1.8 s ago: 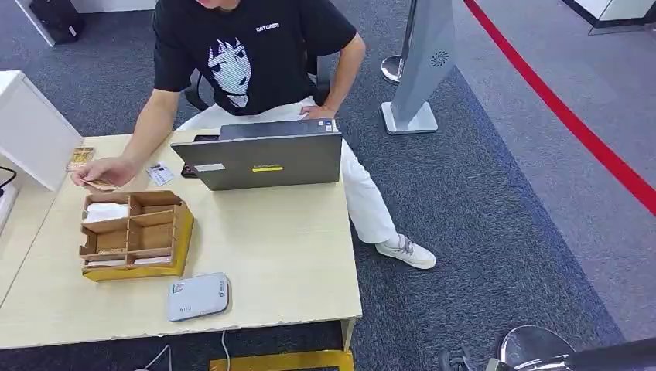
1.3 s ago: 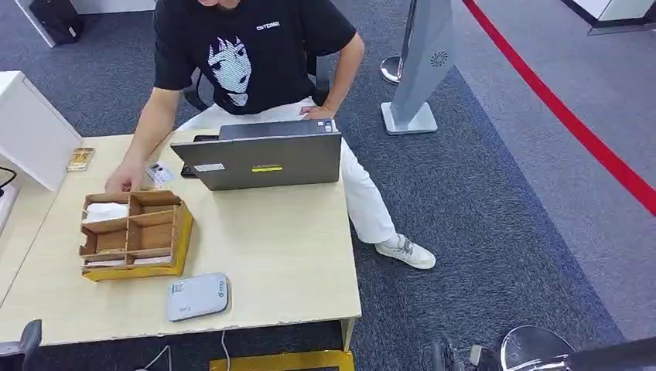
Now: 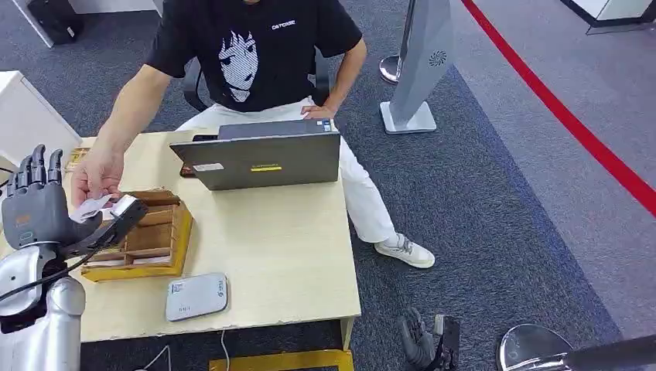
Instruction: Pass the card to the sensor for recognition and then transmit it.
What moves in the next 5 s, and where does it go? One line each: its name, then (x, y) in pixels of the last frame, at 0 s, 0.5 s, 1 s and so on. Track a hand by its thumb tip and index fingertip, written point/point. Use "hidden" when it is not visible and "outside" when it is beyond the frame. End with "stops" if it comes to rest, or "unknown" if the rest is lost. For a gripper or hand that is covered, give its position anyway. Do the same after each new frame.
white ID card: (92, 207) (86, 200) (80, 192) (90, 206) (138, 249) (169, 278) (173, 286) (166, 292) (167, 292) (159, 296) (142, 254)
yellow card: (149, 193) (149, 193) (149, 193) (137, 182) (135, 217) (140, 253) (142, 263) stops
grey card reader: (198, 296) (198, 296) (198, 296) (198, 296) (198, 296) (198, 296) (198, 296) (199, 296) (200, 295) (220, 301) (219, 302)
left robot hand: (98, 215)/(58, 152) (93, 205)/(69, 165) (87, 194)/(79, 179) (100, 203)/(96, 196) (146, 248)/(141, 240) (172, 280)/(166, 271) (172, 290)/(167, 280) (165, 297)/(161, 287) (168, 294)/(164, 285) (167, 294)/(164, 286) (144, 256)/(140, 248)
right robot hand: (403, 319)/(413, 308) (400, 322)/(413, 309) (397, 324)/(413, 309) (401, 327)/(419, 314) (414, 336)/(432, 324) (420, 341)/(439, 329) (419, 339)/(438, 329) (418, 339)/(437, 328) (416, 337)/(435, 326) stops
human hand on the left: (96, 197)/(81, 206) (97, 184)/(77, 190) (98, 171)/(73, 174) (119, 168)/(107, 175) (126, 206)/(123, 217) (129, 245)/(125, 259) (129, 249)/(112, 275) (136, 175)/(131, 185) (134, 187)/(125, 191) (151, 185)/(138, 201) (135, 185)/(115, 210)

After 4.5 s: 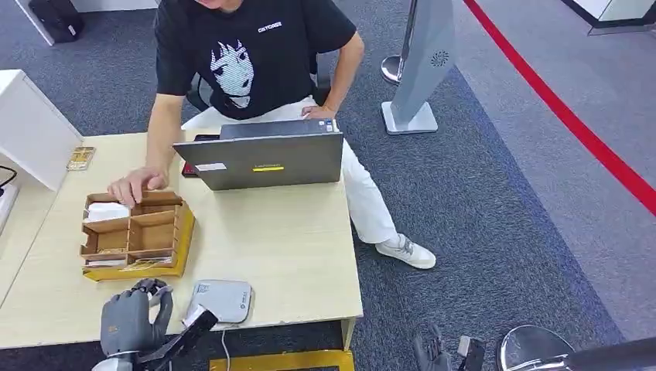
white ID card: (159, 296) (142, 254) (118, 219) (98, 201) (95, 190) (108, 185) (133, 184) (157, 184) stops
left robot hand: (167, 294)/(164, 286) (144, 256)/(140, 248) (119, 222)/(114, 214) (100, 208)/(95, 196) (93, 209)/(85, 191) (101, 226)/(90, 197) (118, 253)/(104, 210) (135, 280)/(119, 222) (141, 287)/(133, 229) (144, 290)/(147, 234) (139, 290)/(147, 234)
right robot hand: (417, 336)/(435, 326) (415, 336)/(432, 325) (409, 333)/(425, 321) (400, 331)/(416, 315) (399, 330)/(415, 315) (400, 330)/(416, 315) stops
human hand on the left: (151, 185)/(138, 201) (135, 185)/(115, 210) (117, 190)/(99, 211) (102, 192)/(92, 200) (98, 182)/(85, 191) (109, 180)/(94, 190) (130, 184)/(113, 193) (152, 187)/(132, 196) stops

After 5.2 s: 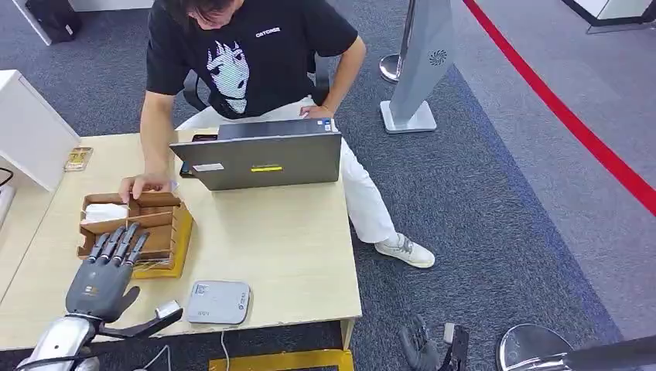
yellow card: (142, 263) (142, 263) (142, 263) (142, 262) (142, 261) (142, 260) (124, 210) (76, 143) (46, 140) (40, 140) (53, 143)
left robot hand: (136, 289)/(146, 234) (129, 281)/(134, 224) (131, 277)/(136, 222) (132, 274)/(136, 230) (132, 270)/(136, 240) (131, 266)/(135, 251) (108, 220)/(110, 210) (59, 158)/(57, 148) (31, 152)/(27, 143) (24, 157)/(19, 142) (27, 166)/(8, 141)
human hand on the left: (156, 188)/(136, 197) (156, 188)/(136, 197) (156, 188)/(136, 197) (157, 188)/(136, 197) (158, 189)/(136, 197) (159, 189)/(135, 197) (157, 189)/(134, 197) (110, 166)/(97, 175) (42, 134)/(42, 147) (41, 135)/(38, 149) (56, 137)/(48, 145)

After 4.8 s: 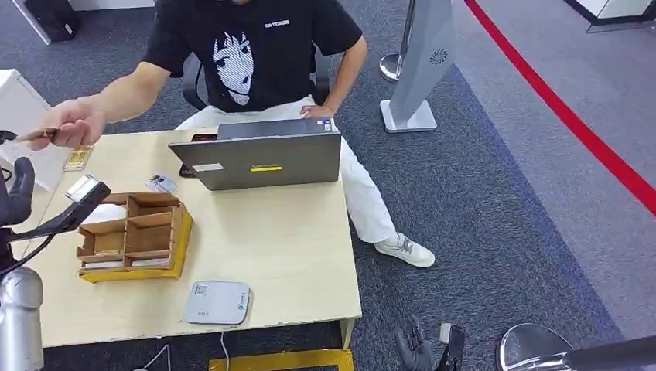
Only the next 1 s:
yellow card: (36, 134) (78, 156) (76, 159)
left robot hand: (23, 160)/(12, 135) (34, 176)/(2, 149) outside
right robot hand: (398, 330)/(413, 316) (398, 329)/(412, 316) (417, 340)/(431, 330)
human hand on the left: (43, 130)/(35, 145) (76, 148)/(69, 146) (77, 153)/(69, 153)

